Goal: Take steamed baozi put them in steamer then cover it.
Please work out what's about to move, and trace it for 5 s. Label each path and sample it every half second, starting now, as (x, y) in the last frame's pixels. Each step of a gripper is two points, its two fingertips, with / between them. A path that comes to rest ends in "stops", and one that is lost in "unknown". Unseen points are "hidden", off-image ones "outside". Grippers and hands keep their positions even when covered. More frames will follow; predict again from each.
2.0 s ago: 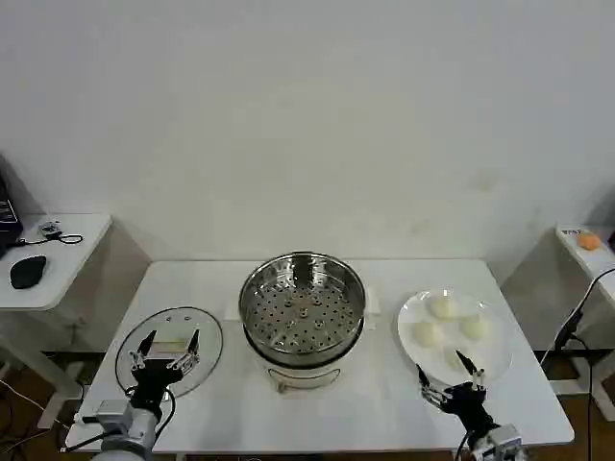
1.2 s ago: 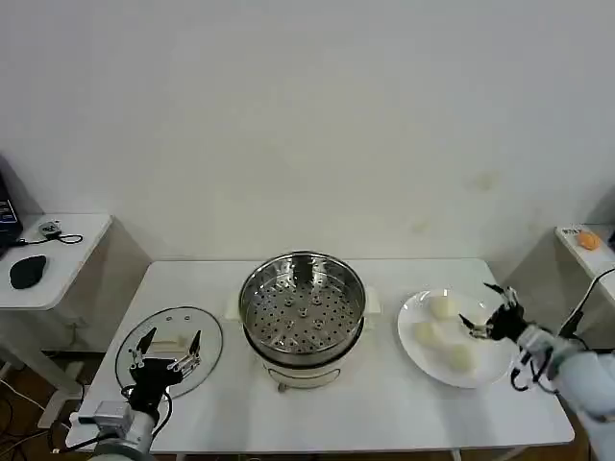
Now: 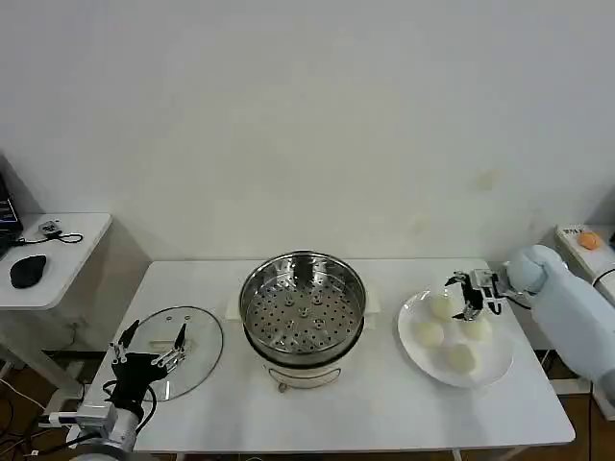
white baozi: (443, 306) (443, 306) (443, 306) (447, 296) (397, 280) (348, 264) (308, 258) (300, 272) (298, 278) stops
robot's left gripper: (142, 316)/(183, 319) (140, 313)/(182, 316) (135, 312)/(177, 315) (133, 313)/(175, 316) (129, 310)/(172, 313) (120, 311)/(163, 313) (109, 313)/(153, 315) (110, 314)/(154, 315) (110, 314)/(154, 315) (110, 314)/(154, 314) (121, 306)/(164, 309)
robot's right gripper: (447, 318)/(442, 291) (442, 323)/(435, 297) (442, 321)/(436, 300) (446, 308)/(439, 287) (413, 263)/(405, 241) (346, 249)/(333, 226) (310, 279)/(290, 261) (306, 290)/(284, 278) (309, 293)/(281, 281) (309, 286)/(282, 272) (352, 260)/(328, 237)

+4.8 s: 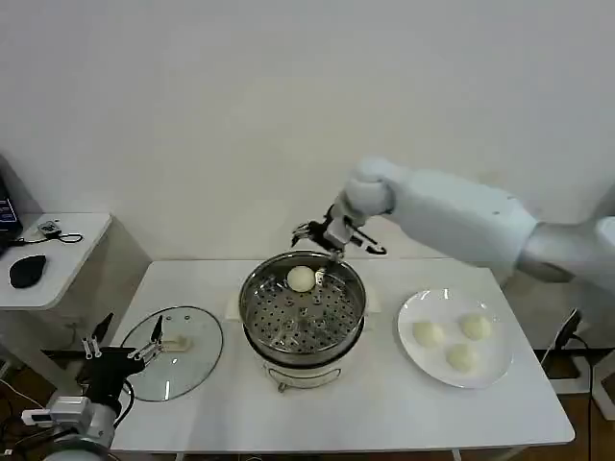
white baozi: (428, 333) (428, 333) (428, 333) (428, 333) (428, 333) (426, 322) (412, 303) (358, 287) (305, 270) (283, 285) (275, 300)
robot's left gripper: (117, 309)/(160, 311) (128, 302)/(170, 306) (130, 304)/(171, 308) (131, 307)/(172, 310) (130, 305)/(171, 308) (126, 304)/(168, 307) (123, 301)/(164, 304) stops
robot's right gripper: (323, 270)/(297, 251) (402, 267)/(385, 239) (440, 316)/(430, 286) (441, 345)/(432, 316) (430, 351)/(421, 324) (427, 347)/(421, 325) (416, 308)/(410, 285) (368, 263)/(363, 237) (299, 278)/(296, 253) (272, 306)/(271, 282) (271, 321)/(269, 291)

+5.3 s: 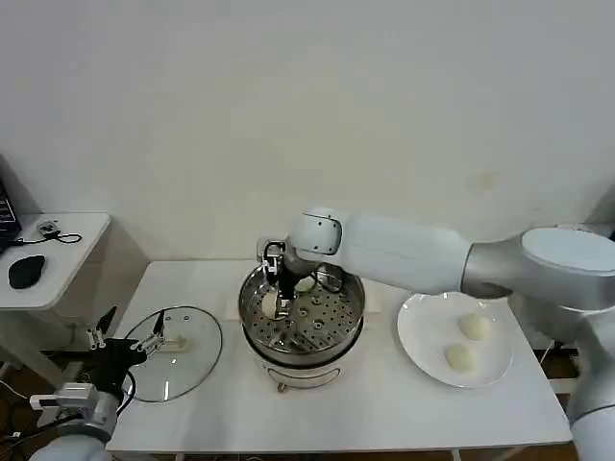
white baozi: (461, 357) (461, 357) (461, 357) (461, 357) (461, 357) (460, 348) (455, 325) (451, 301) (413, 262) (341, 259) (298, 300)
robot's left gripper: (119, 303)/(162, 305) (126, 301)/(167, 304) (141, 303)/(181, 308) (146, 309)/(185, 314) (143, 312)/(183, 317) (137, 313)/(177, 318) (137, 312)/(177, 316) (139, 309)/(179, 313) (134, 311)/(174, 316) (121, 314)/(163, 317) (108, 317)/(152, 319)
robot's right gripper: (270, 317)/(269, 287) (309, 289)/(306, 258) (405, 295)/(399, 262) (471, 350)/(461, 316) (478, 376)/(468, 344) (463, 372)/(454, 342) (462, 370)/(457, 348) (461, 337)/(456, 315) (413, 270)/(409, 247) (340, 274)/(330, 252) (302, 316)/(284, 299)

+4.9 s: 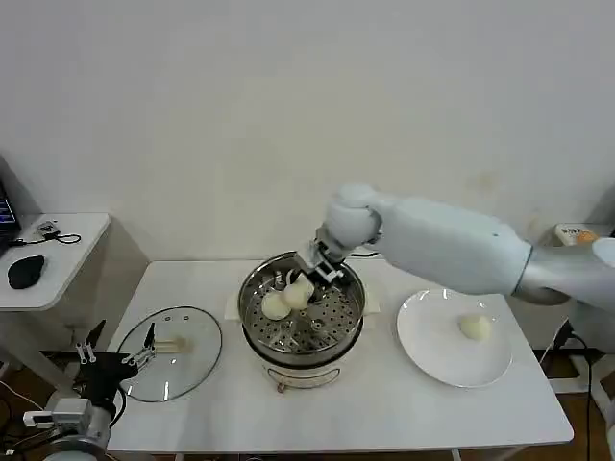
white baozi: (297, 295) (301, 320) (303, 327) stops
white baozi: (475, 327) (475, 327) (475, 327) (475, 327) (475, 327) (475, 327) (475, 326) (474, 326) (473, 326) (475, 320) (480, 309)
robot's left gripper: (109, 316)/(153, 318) (108, 317)/(151, 319) (109, 318)/(152, 319) (111, 316)/(154, 318) (117, 309)/(159, 312) (135, 308)/(175, 312) (145, 311)/(183, 315) (139, 314)/(178, 317) (137, 314)/(176, 318) stops
robot's right gripper: (305, 309)/(288, 290) (309, 334)/(289, 320) (317, 344)/(290, 328) (317, 337)/(288, 318) (344, 292)/(322, 265) (448, 302)/(435, 271) (492, 337)/(481, 307) (487, 343)/(479, 314) (474, 343)/(468, 316) (470, 341)/(466, 319) (476, 334)/(472, 314)

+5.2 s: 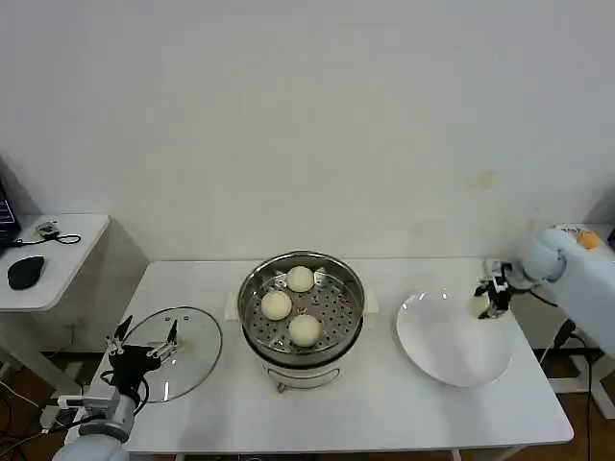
white baozi: (481, 305) (422, 275) (352, 249) (325, 279) (326, 292) (330, 299) stops
robot's left gripper: (136, 312)/(175, 316) (140, 310)/(179, 314) (133, 309)/(173, 312) (131, 310)/(171, 312) (132, 307)/(172, 310) (130, 307)/(170, 309) (128, 306)/(168, 309) (132, 308)/(172, 310) (136, 310)/(176, 315) (133, 318)/(165, 335) (159, 341)/(171, 364)
robot's right gripper: (476, 323)/(472, 302) (433, 278)/(430, 255) (349, 264)/(347, 240) (310, 293)/(310, 269) (320, 308)/(320, 285) (323, 316)/(323, 286) (321, 304)/(321, 273) (320, 277)/(328, 244) (326, 231)/(352, 203) (428, 258)/(464, 245) (468, 286)/(508, 278)

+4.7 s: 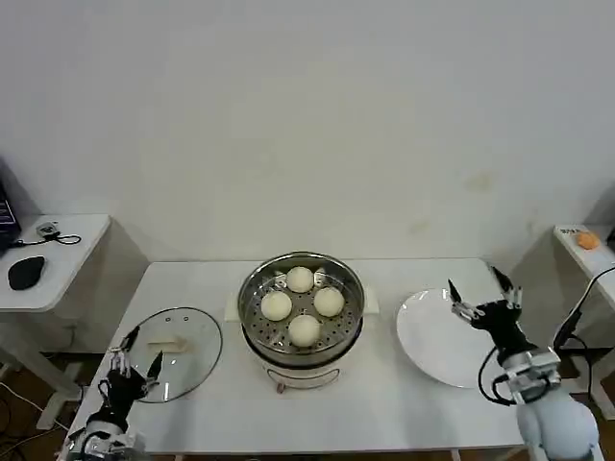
round glass lid: (169, 353) (169, 353) (169, 353) (168, 352) (160, 345) (152, 339) (143, 316) (177, 293) (229, 287) (272, 289) (302, 294)
robot's left gripper: (145, 328)/(167, 349) (162, 341)/(171, 364) (162, 327)/(168, 349) (167, 319)/(173, 340) (172, 324)/(172, 324) (167, 320)/(167, 320) (144, 288)/(144, 288) (175, 261)/(175, 261) (237, 256)/(237, 256) (288, 255)/(288, 255) (311, 260)/(311, 260)
robot's right gripper: (450, 272)/(488, 262) (475, 292)/(516, 284) (473, 305)/(514, 298) (472, 311)/(512, 304) (467, 321)/(507, 313) (460, 324)/(499, 316) (448, 328)/(486, 319) (434, 330)/(471, 320) (423, 335)/(459, 325) (417, 340)/(452, 330) (415, 342)/(450, 332)

